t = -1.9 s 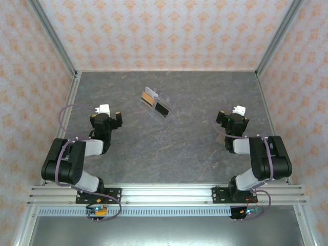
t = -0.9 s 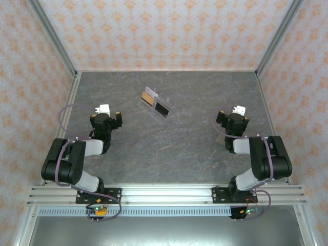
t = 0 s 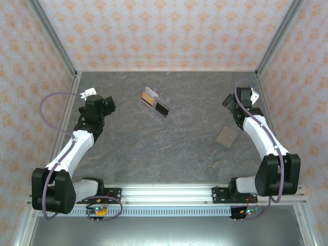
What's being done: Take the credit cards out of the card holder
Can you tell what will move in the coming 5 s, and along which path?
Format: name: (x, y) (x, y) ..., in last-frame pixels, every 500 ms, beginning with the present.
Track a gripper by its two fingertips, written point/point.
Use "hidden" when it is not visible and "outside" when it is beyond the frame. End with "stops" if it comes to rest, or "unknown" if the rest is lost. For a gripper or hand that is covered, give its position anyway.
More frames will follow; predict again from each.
taupe card holder: (227, 137) (215, 135) (203, 134) (190, 133) (184, 133) (184, 133) (182, 133) stops
robot's left gripper: (88, 106)/(107, 100) (93, 113)/(111, 105) (102, 114)/(118, 106) (127, 120)/(141, 114) (152, 125)/(163, 121) (168, 130)/(176, 127) (171, 133)/(178, 130) (174, 133)/(179, 131) (177, 129)/(178, 128) stops
robot's right gripper: (231, 101)/(246, 112) (223, 124)/(236, 132) (211, 127)/(223, 133) (177, 126)/(190, 130) (190, 125)/(198, 128) (191, 130)/(197, 131) (187, 128)/(192, 130) (186, 128)/(191, 130) (187, 126)/(194, 128) (181, 129)/(187, 131) (184, 130)/(186, 130)

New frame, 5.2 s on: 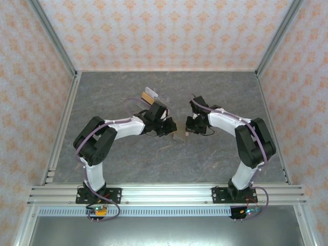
taupe card holder: (180, 132) (177, 133) (174, 133) (164, 133) (166, 133) (169, 133) (171, 134) (172, 138) stops
robot's left gripper: (175, 130)/(176, 130) (168, 134)/(176, 130) (150, 124)/(165, 117) (133, 124)/(149, 117) (145, 124)/(155, 120) (172, 128)/(176, 127) (177, 133)/(178, 133) (179, 138)/(179, 138) (178, 138)/(178, 138) (176, 135)/(176, 135) (160, 131)/(167, 129)
robot's right gripper: (189, 130)/(190, 131) (188, 131)/(191, 132) (182, 129)/(183, 129) (169, 122)/(169, 122) (180, 123)/(180, 123) (190, 126)/(191, 126) (190, 128)/(191, 128) (190, 129)/(195, 130) (188, 125)/(189, 125) (186, 134)/(186, 134) (186, 133)/(186, 133)

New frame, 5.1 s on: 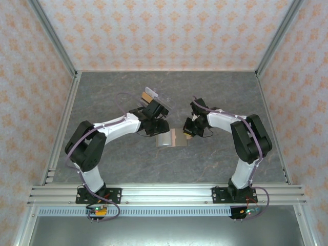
robot's left gripper: (159, 132)/(167, 130) (158, 136)/(166, 134) (159, 137)/(166, 135) (159, 134)/(165, 133) (159, 136)/(165, 135) (163, 136)/(167, 135) (169, 133)/(174, 132) (177, 129)/(183, 127) (176, 132)/(180, 131) (161, 133)/(166, 131) (158, 137)/(165, 135)
robot's right gripper: (186, 134)/(186, 134) (186, 133)/(186, 133) (186, 134)/(186, 134) (186, 134)/(186, 134) (186, 134)/(186, 134) (186, 134)/(186, 134) (186, 133)/(186, 133) (189, 126)/(191, 127) (188, 127)/(189, 128) (181, 132)/(182, 133) (181, 133)/(182, 134)

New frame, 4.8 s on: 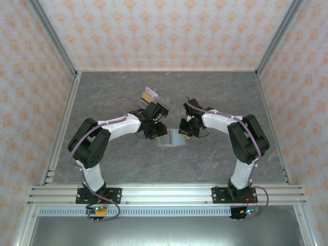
robot's left gripper: (159, 136)/(165, 134) (159, 137)/(164, 135) (158, 136)/(164, 135) (158, 137)/(163, 135) (159, 137)/(163, 135) (161, 137)/(164, 136) (163, 136)/(167, 135) (170, 132)/(175, 130) (177, 130)/(181, 128) (160, 132)/(163, 131) (159, 133)/(161, 133)
robot's right gripper: (181, 133)/(182, 134) (181, 133)/(182, 134) (181, 133)/(182, 134) (181, 133)/(182, 134) (181, 133)/(182, 134) (181, 133)/(182, 134) (181, 133)/(182, 134) (183, 130)/(185, 131) (190, 123)/(193, 125) (175, 128)/(178, 129) (171, 134)/(173, 135)

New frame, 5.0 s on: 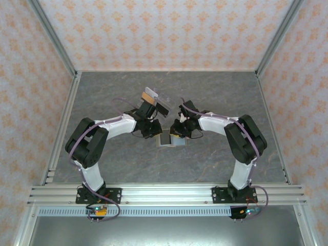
black credit card: (165, 137) (165, 137) (165, 137) (165, 136) (166, 136) (167, 135) (169, 135) (171, 135) (170, 135) (170, 135) (178, 129)
robot's left gripper: (159, 133)/(161, 133) (160, 134)/(160, 134) (159, 134)/(160, 134) (158, 134)/(160, 133) (159, 134)/(160, 134) (161, 135)/(161, 135) (161, 135)/(161, 135) (162, 131)/(163, 131) (163, 134)/(164, 134) (163, 134)/(164, 134) (160, 131)/(166, 128)
robot's right gripper: (171, 134)/(173, 135) (169, 134)/(171, 135) (169, 134)/(170, 135) (170, 133)/(170, 133) (172, 133)/(172, 133) (172, 132)/(172, 132) (176, 133)/(176, 133) (174, 133)/(177, 134) (173, 133)/(175, 135) (174, 133)/(175, 133) (181, 126)/(181, 126)

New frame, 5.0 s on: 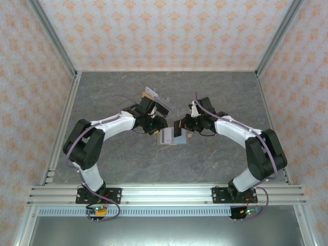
black credit card: (178, 129) (168, 114) (163, 104) (164, 99) (163, 100) (161, 106) (161, 108) stops
robot's left gripper: (160, 131)/(166, 127) (156, 111)/(162, 104) (160, 99)/(161, 98) (160, 94)/(160, 94) (151, 109)/(157, 101) (131, 123)/(145, 113) (129, 124)/(144, 115) (129, 125)/(144, 115) stops
robot's right gripper: (181, 126)/(181, 126) (170, 108)/(170, 108) (168, 100)/(168, 100) (167, 93)/(167, 95) (164, 99)/(164, 99) (162, 100)/(162, 100) (159, 101)/(159, 101) (160, 102)/(160, 102) (160, 105)/(162, 103) (161, 109)/(169, 105) (168, 128)/(178, 128)

